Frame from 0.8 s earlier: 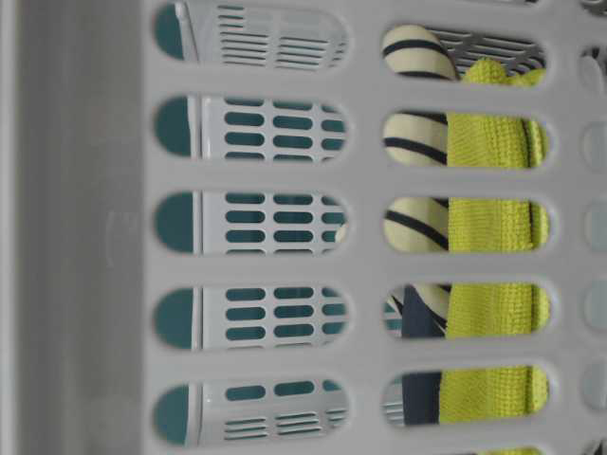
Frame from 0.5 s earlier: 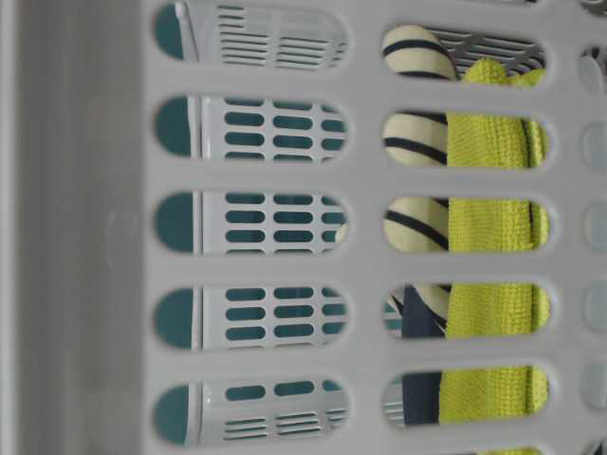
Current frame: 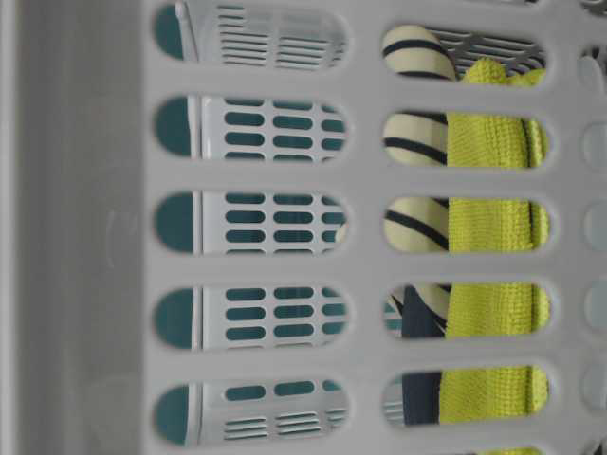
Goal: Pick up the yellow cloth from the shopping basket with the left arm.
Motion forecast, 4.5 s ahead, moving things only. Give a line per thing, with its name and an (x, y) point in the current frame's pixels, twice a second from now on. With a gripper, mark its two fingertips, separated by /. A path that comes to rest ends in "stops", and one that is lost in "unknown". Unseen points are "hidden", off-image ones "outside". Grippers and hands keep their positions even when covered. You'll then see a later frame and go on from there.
yellow cloth: (495, 260) (495, 260) (497, 262) (498, 263) (432, 247) (175, 185) hidden hidden hidden hidden
black robot gripper: outside (156, 175)/(188, 282) (364, 224)/(385, 287) (530, 262)/(539, 287) (524, 254)/(520, 277) outside outside outside outside outside

